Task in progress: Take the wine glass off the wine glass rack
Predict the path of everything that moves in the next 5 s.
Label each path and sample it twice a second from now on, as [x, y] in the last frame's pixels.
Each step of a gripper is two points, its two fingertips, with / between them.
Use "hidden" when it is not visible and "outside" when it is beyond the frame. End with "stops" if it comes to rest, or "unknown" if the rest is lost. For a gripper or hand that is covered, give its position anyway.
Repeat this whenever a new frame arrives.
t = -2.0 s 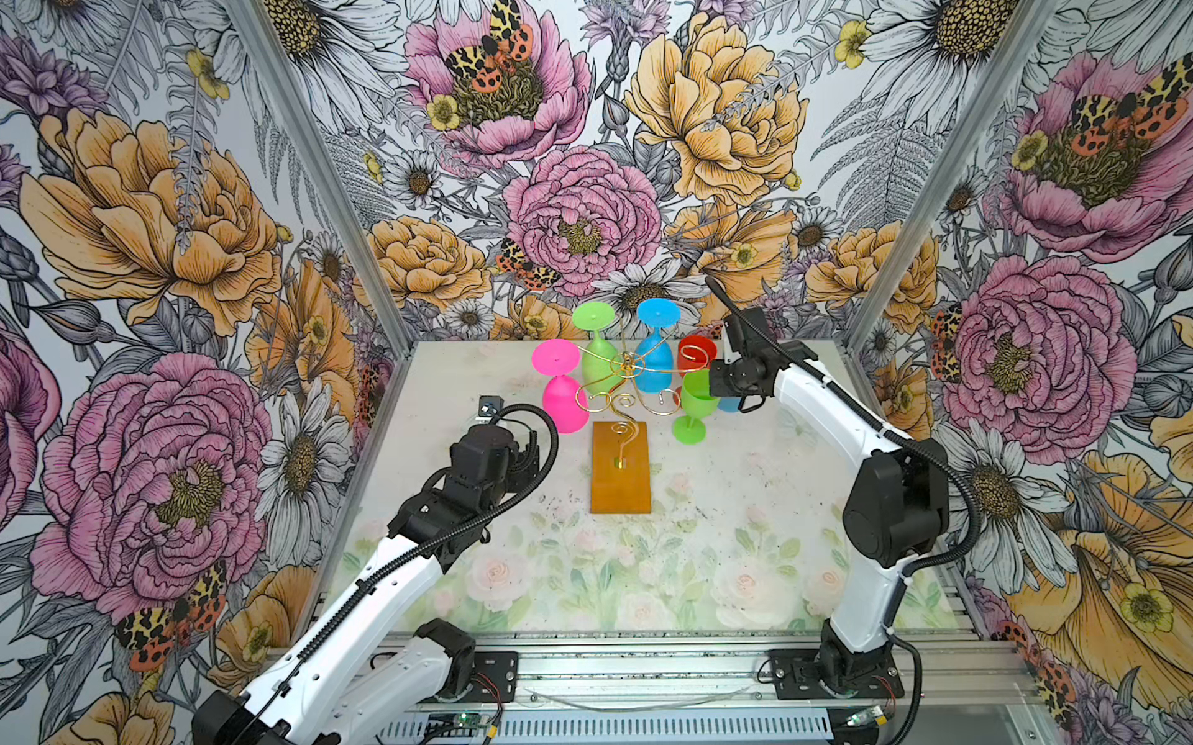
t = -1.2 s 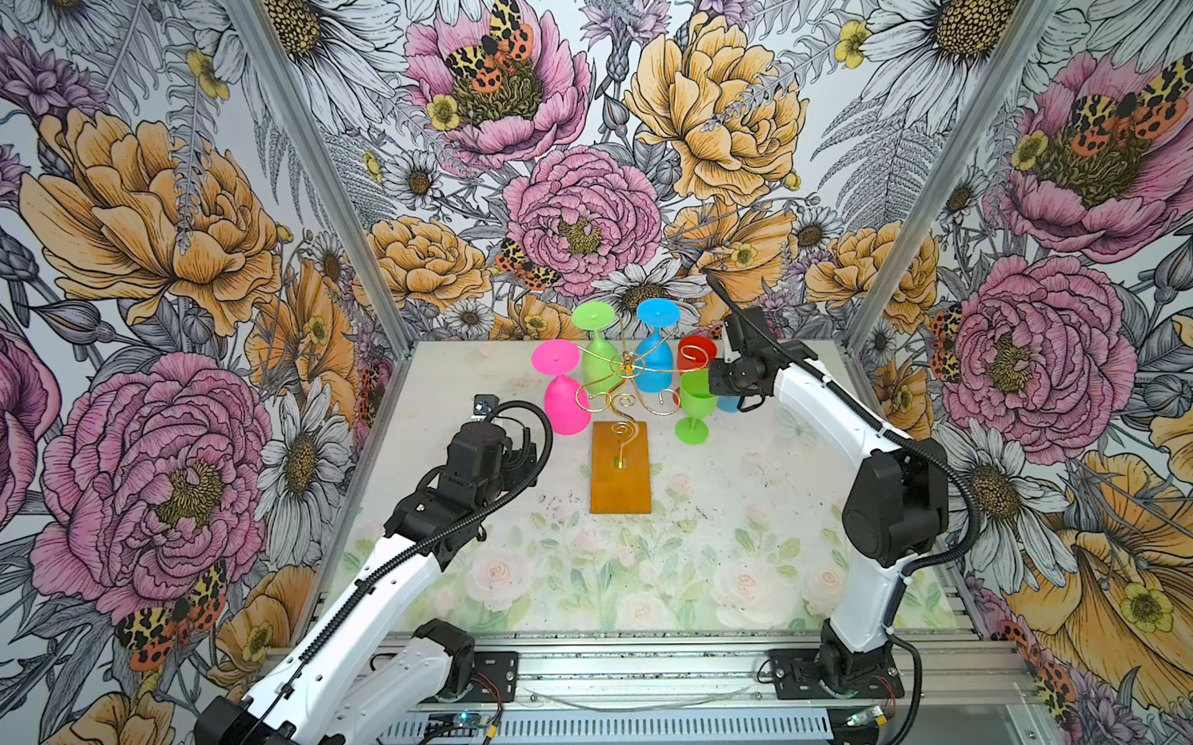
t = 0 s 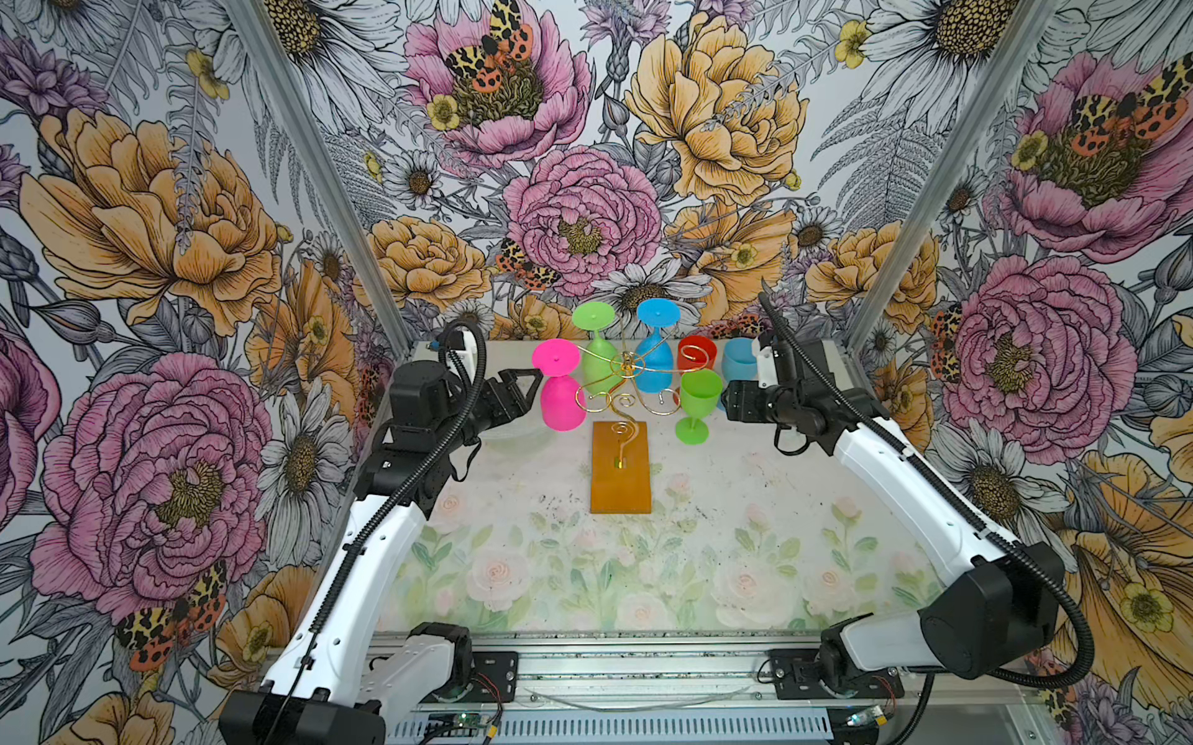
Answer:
robot's left gripper: [512, 385]/[540, 374] [526, 371]/[544, 361] [531, 363]/[541, 356] [537, 360]/[541, 357] [537, 353]/[538, 353] [534, 348]/[534, 347] [535, 348]/[535, 347] [537, 340]/[537, 339] [551, 340]/[551, 339] [554, 346]/[554, 345] [559, 350]/[559, 349]

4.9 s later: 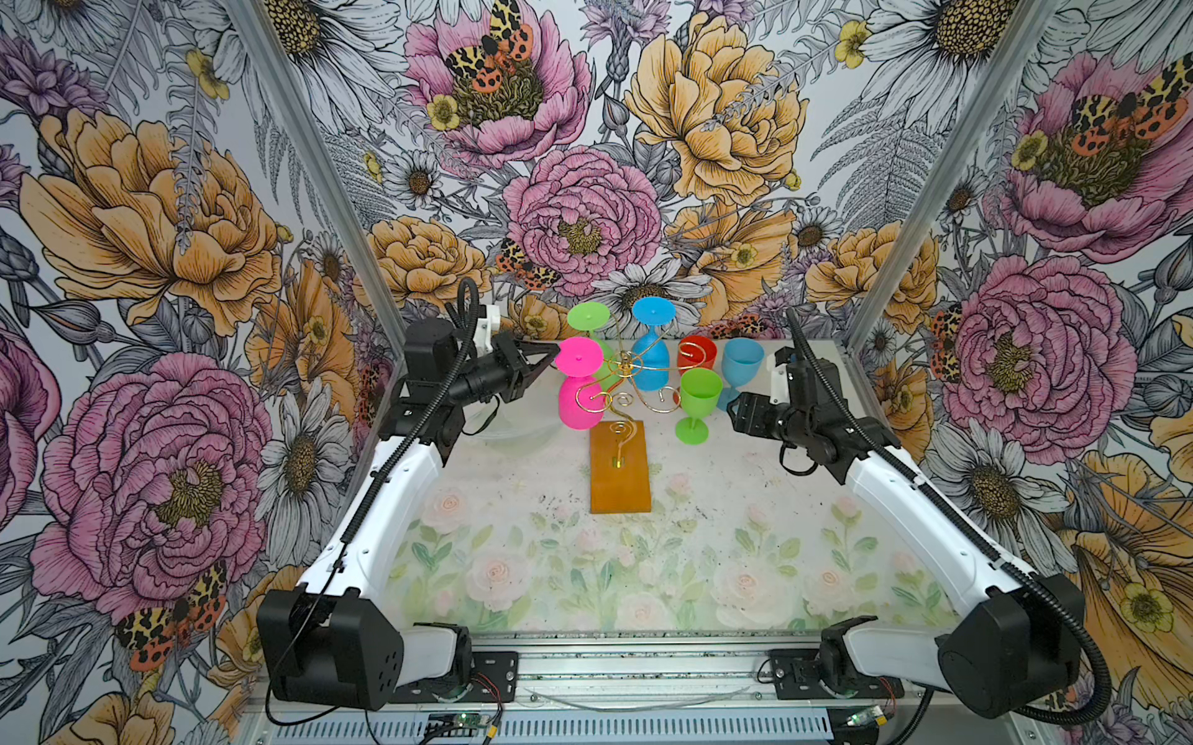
pink wine glass: [582, 387] [578, 393] [559, 410] [561, 444] [575, 474] [606, 491] [636, 489] [659, 484] [666, 478] stops
robot's left gripper: [558, 350]/[558, 349] [554, 355]/[555, 354] [536, 375]/[536, 374] [534, 412]/[534, 411] [568, 445]/[569, 444] [608, 468]/[609, 469] [643, 473]/[643, 473] [675, 498]/[675, 499] [680, 527]/[681, 529] [673, 547]/[673, 548] [667, 542]/[666, 544]
robot's right gripper: [729, 407]/[762, 412] [728, 408]/[760, 413] [727, 408]/[758, 414] [724, 411]/[755, 417] [723, 417]/[753, 424] [727, 422]/[757, 428] [729, 439]/[761, 446] [727, 444]/[758, 452] [722, 436]/[752, 442] [706, 423]/[731, 430] [687, 431]/[707, 436]

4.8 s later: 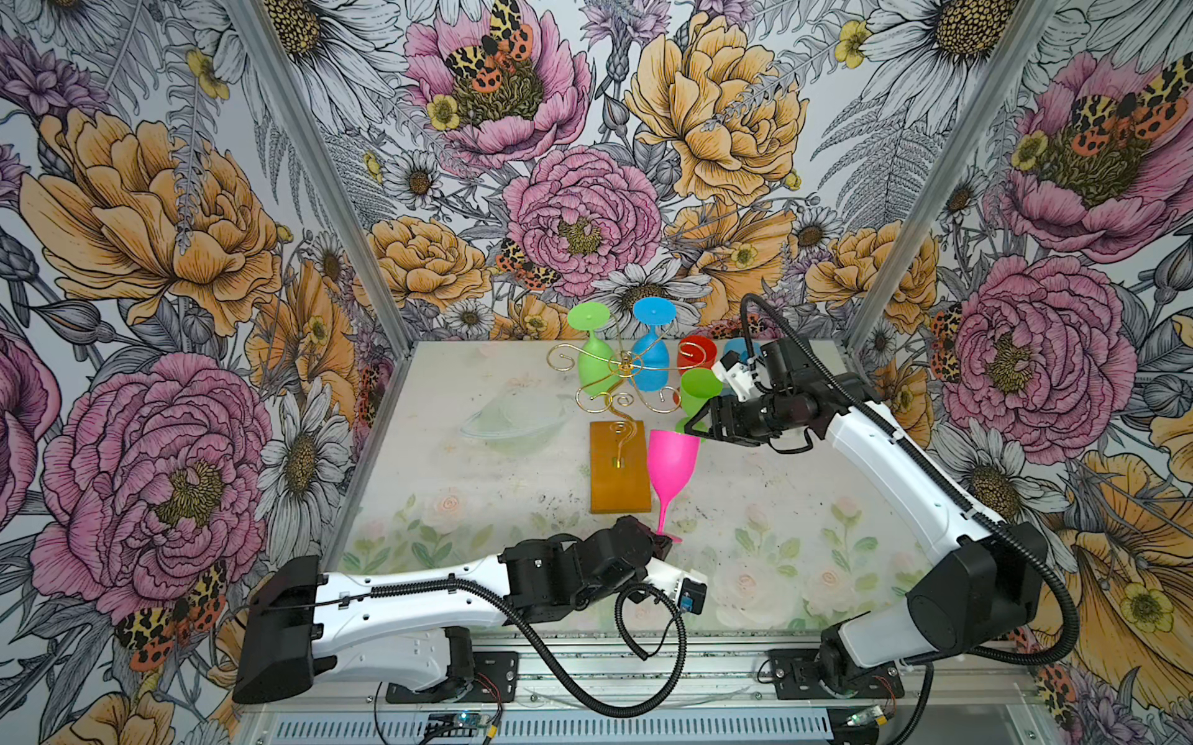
pink wine glass: [669, 473] [671, 472] [671, 470] [672, 468] [673, 466] [675, 464] [704, 455] [737, 450] [745, 424] [743, 402] [740, 400]
robot's left gripper: [669, 539]/[668, 541] [664, 540]/[664, 541] [657, 536]/[656, 537] [655, 535]/[654, 536] [655, 529]/[648, 538] [662, 520]/[651, 544] [637, 465]/[666, 514] [557, 443]/[610, 473] [509, 444]/[566, 458] stops
robot's right gripper: [688, 429]/[711, 434] [686, 436]/[705, 440] [687, 441]/[700, 443] [689, 444]/[694, 445] [692, 447]/[693, 447] [699, 445]/[699, 445] [730, 432]/[731, 432] [767, 426]/[768, 426] [773, 403]/[774, 403] [769, 381]/[770, 381] [765, 381]/[766, 381]

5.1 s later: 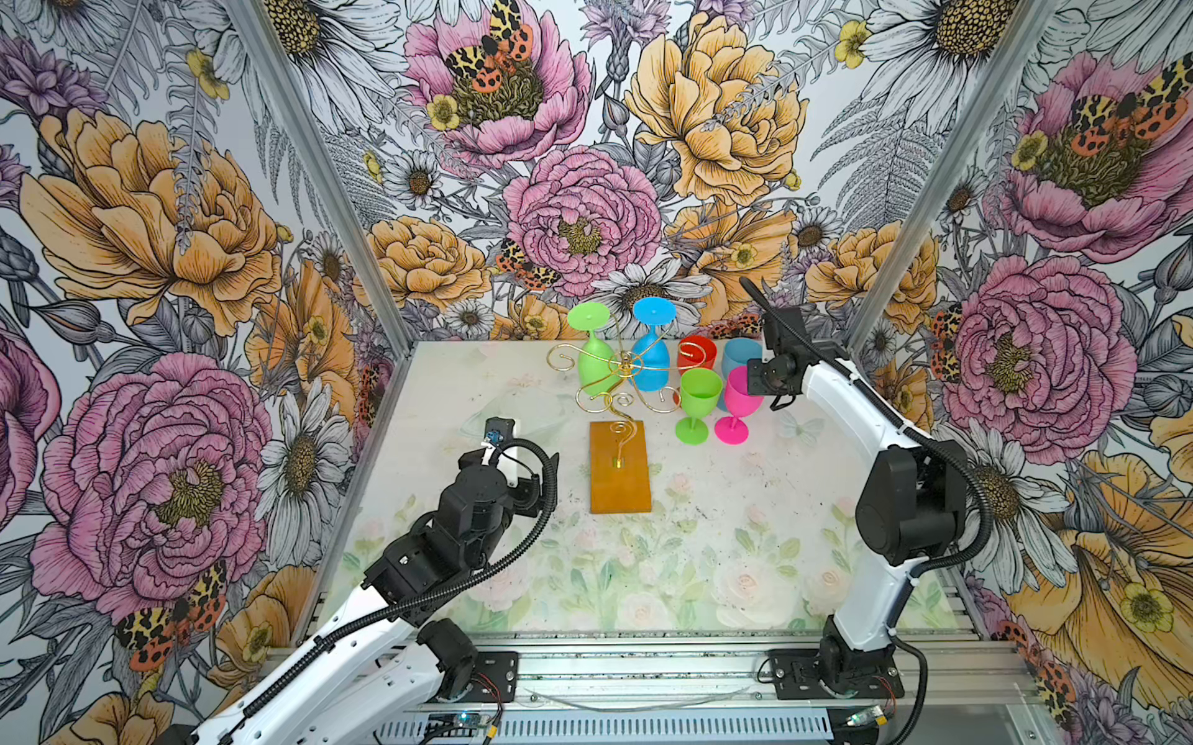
bright blue wine glass: [651, 350] [651, 350] [651, 350] [651, 350] [651, 350] [651, 350] [649, 350] [659, 335] [669, 328] [677, 334] [667, 341]
robot's right gripper: [765, 381]/[766, 381] [758, 382]/[767, 382] [749, 376]/[777, 377] [728, 313]/[752, 318] [682, 295]/[700, 301] [666, 302]/[678, 308] [666, 307]/[672, 310] [669, 301]/[670, 302] [671, 297]/[671, 297] [678, 303]/[679, 303] [666, 313]/[667, 313]

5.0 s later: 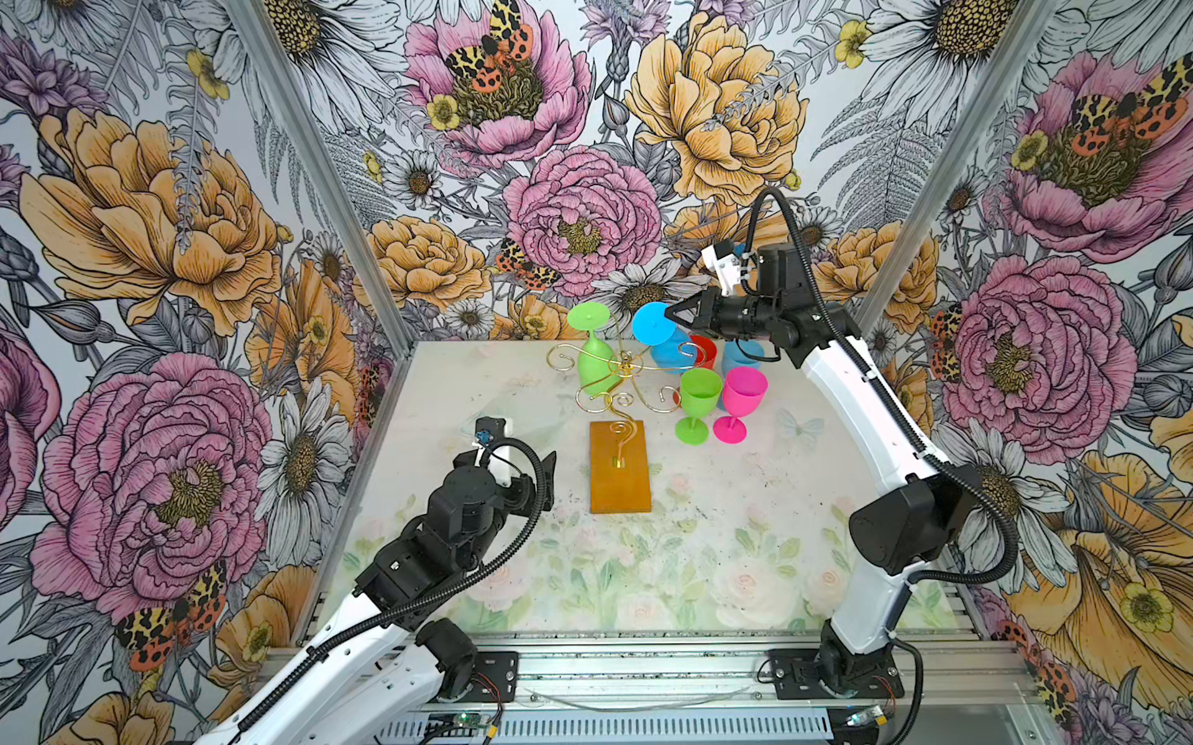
bright blue wine glass: [667, 341] [651, 337] [636, 326] [673, 309] [724, 322] [745, 378] [726, 442] [689, 466] [668, 461] [647, 462] [637, 462]
robot's left gripper: [497, 446]/[553, 455] [497, 447]/[553, 456] [497, 447]/[553, 456] [497, 447]/[553, 456] [520, 451]/[570, 466] [551, 452]/[595, 472] [563, 454]/[600, 473] [578, 468]/[606, 483] [595, 474]/[612, 483] [614, 474]/[622, 479] [618, 474]/[621, 476]
robot's right gripper: [666, 313]/[667, 313] [654, 307]/[655, 307] [641, 296]/[641, 297] [679, 273]/[680, 273] [730, 288]/[730, 288] [759, 354]/[760, 354] [717, 437]/[717, 437] [684, 452]/[685, 452] [669, 446]/[670, 446] [650, 451]/[650, 451] [642, 451]/[643, 450]

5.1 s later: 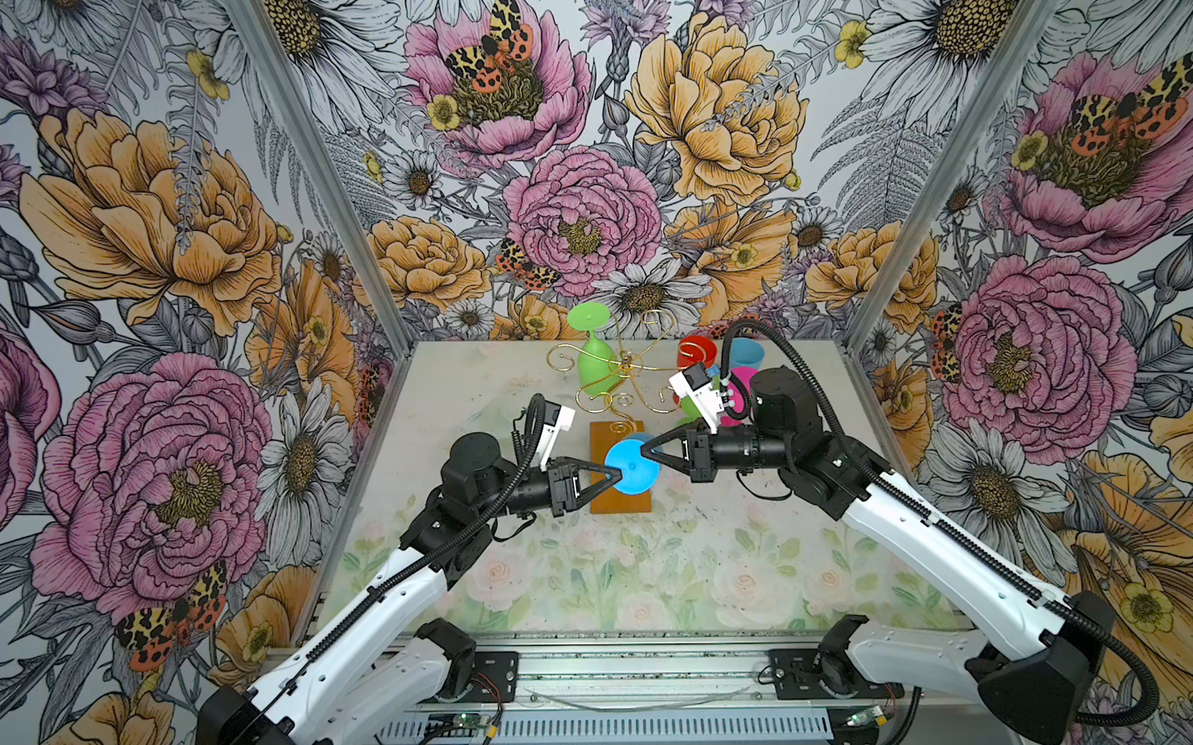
bright blue wine glass: [636, 462] [630, 458] [611, 464] [569, 445] [578, 449] [593, 454] [608, 469] [621, 479] [632, 484] [638, 479] [641, 481]
robot's left gripper: [619, 474]/[621, 476] [618, 474]/[618, 474] [606, 483]/[606, 483] [579, 479]/[580, 480] [592, 504]/[593, 506] [602, 518]/[603, 520] [595, 535]/[596, 537] [594, 536]/[594, 538] [594, 534]/[593, 535] [600, 527]/[599, 528] [600, 527]/[600, 528]
robot's right gripper: [642, 450]/[642, 450] [641, 450]/[642, 449] [642, 457]/[649, 449] [668, 447]/[682, 444] [672, 451]/[693, 453] [686, 450]/[707, 454] [687, 442]/[706, 446] [670, 448]/[688, 451] [665, 447]/[681, 449] [665, 452]/[676, 453] [667, 457]/[672, 458]

